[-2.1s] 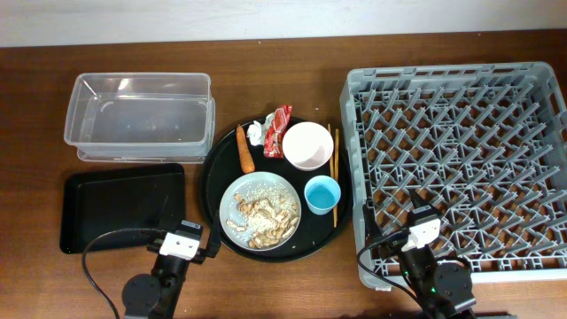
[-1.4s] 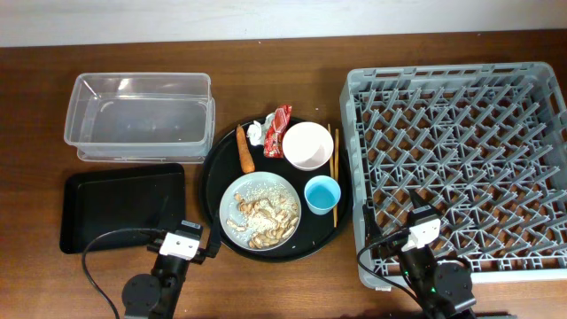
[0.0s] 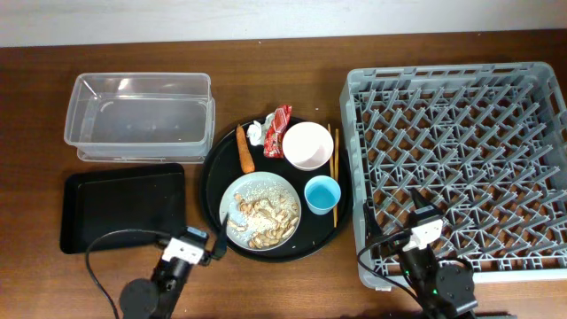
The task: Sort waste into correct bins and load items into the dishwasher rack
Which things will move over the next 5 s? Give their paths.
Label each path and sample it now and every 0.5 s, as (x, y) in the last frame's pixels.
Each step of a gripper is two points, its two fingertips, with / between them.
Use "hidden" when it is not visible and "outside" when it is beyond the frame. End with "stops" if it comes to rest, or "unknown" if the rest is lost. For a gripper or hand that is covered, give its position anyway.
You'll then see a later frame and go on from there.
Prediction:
blue cup: (322, 194) (322, 194) (322, 194) (322, 194) (322, 194) (322, 194) (322, 192) (299, 161) (286, 144) (289, 149) (315, 150)
left gripper: (175, 195)/(228, 214) (185, 187)/(236, 215) (195, 165)/(238, 190) (250, 152)/(269, 173) (299, 170)/(305, 190) (316, 179)/(309, 196) (317, 183)/(306, 194) (289, 152)/(280, 159) (271, 134)/(264, 141) (273, 136)/(268, 145) (277, 140)/(274, 149)
right gripper: (365, 203)/(414, 188) (364, 195)/(415, 176) (352, 186)/(386, 161) (358, 175)/(365, 147) (388, 167)/(392, 143) (384, 168)/(387, 146) (383, 168)/(386, 146) (367, 162)/(371, 146) (344, 162)/(350, 145) (321, 170)/(332, 145) (325, 172)/(340, 144)

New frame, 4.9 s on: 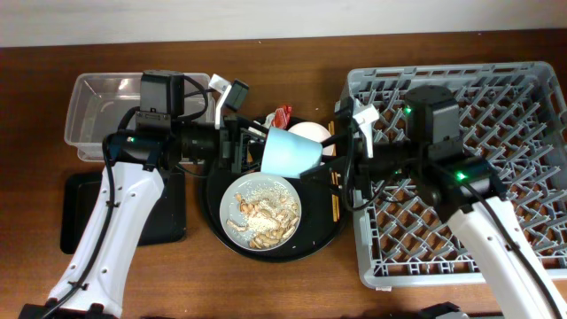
blue cup: (291, 153) (413, 139) (483, 179) (466, 199) (462, 203) hidden hidden hidden hidden (462, 203) (462, 203)
pale pink bowl: (307, 145) (307, 145) (307, 145) (307, 145) (307, 145) (307, 147) (306, 148) (305, 150) (343, 113) (494, 94) (497, 115)
left gripper: (274, 138)/(270, 148) (289, 147)/(289, 152) (290, 148)/(290, 152) (290, 148)/(290, 152) (268, 145)/(268, 154) (256, 146)/(255, 159) (248, 147)/(246, 166) (239, 149)/(237, 173) stops
right gripper: (303, 175)/(317, 144) (415, 160)/(431, 144) (472, 192)/(487, 172) (458, 172)/(472, 149) (373, 163)/(380, 146) (342, 158)/(348, 146) (329, 154)/(337, 147) (315, 149)/(325, 147) (356, 127)/(363, 122) (493, 94)/(500, 90) (498, 114)/(504, 109)

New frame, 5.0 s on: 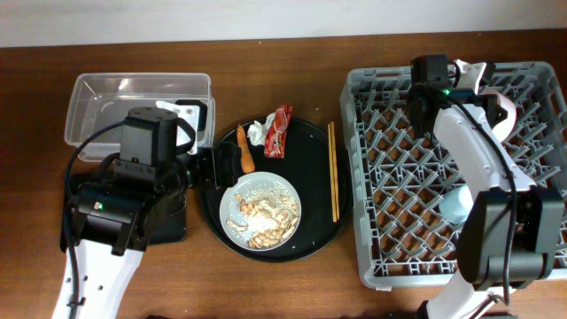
pale pink bowl: (497, 115) (462, 107) (473, 113) (461, 118) (451, 134) stops
wooden chopstick: (332, 173) (332, 173) (332, 173) (332, 173) (332, 173) (332, 173) (332, 173) (328, 163) (321, 138) (373, 144) (369, 159)
right gripper: (498, 114)/(504, 109) (467, 115)/(472, 109) (478, 116)/(484, 110) (459, 122)/(464, 113) (433, 127)/(432, 103) (341, 167)/(356, 161) (326, 174)/(338, 173) (326, 168)/(333, 167) (321, 152)/(327, 152) (370, 149)/(377, 148) (321, 165)/(339, 163)

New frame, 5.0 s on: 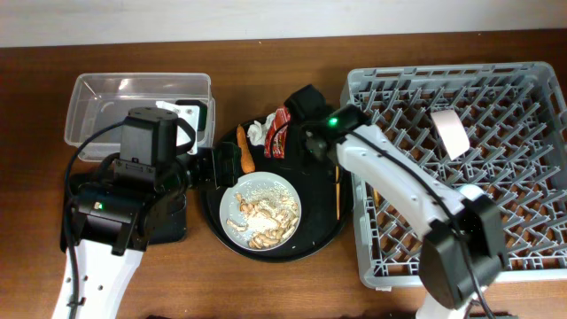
wooden chopstick: (338, 170) (330, 170) (334, 143) (371, 149) (369, 156) stops
red wrapper: (277, 131) (277, 131) (291, 129) stops
crumpled white tissue: (263, 129) (263, 129) (281, 126) stops
carrot: (245, 150) (245, 149) (259, 142) stops
right gripper: (321, 165)/(339, 163) (328, 174)/(334, 172) (331, 144)/(338, 144) (369, 151)/(375, 150) (339, 155)/(354, 153) (349, 162)/(355, 138) (377, 206)/(383, 176) (410, 217)/(417, 185) (393, 196)/(439, 190) (377, 200)/(425, 189) (377, 200)/(423, 189)

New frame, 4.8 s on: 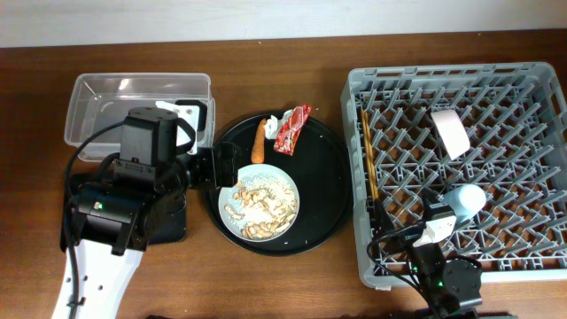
red wrapper: (291, 129) (291, 129) (291, 129) (293, 129) (294, 125) (234, 94) (198, 76) hidden (195, 121) stops
left gripper: (239, 149)/(237, 173) (249, 134)/(248, 163) (279, 132)/(278, 159) (282, 134)/(290, 152) (286, 139)/(292, 144) (234, 113)/(239, 120) (190, 101)/(198, 115) (229, 116)/(243, 132) (267, 124)/(281, 137) (234, 116)/(243, 132) (202, 107)/(206, 127)

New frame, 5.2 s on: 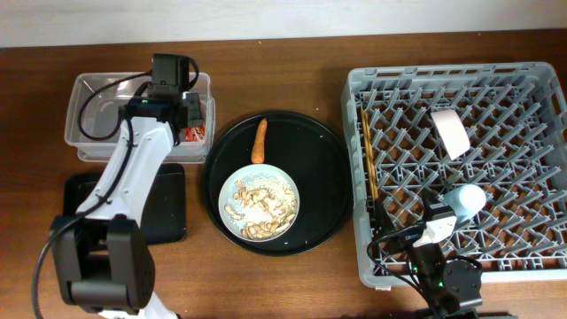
carrot: (259, 142) (259, 142) hidden hidden (206, 172) (156, 199) (148, 201) (153, 196) (158, 192) stops
left gripper: (189, 104)/(190, 125) (240, 126)/(256, 139) (256, 139)/(273, 145) (251, 134)/(265, 138) (212, 164)/(225, 170) (152, 195)/(166, 199) (185, 207)/(197, 214) (241, 214)/(250, 226) (285, 221)/(292, 236) (283, 224)/(291, 238) (283, 222)/(291, 232)

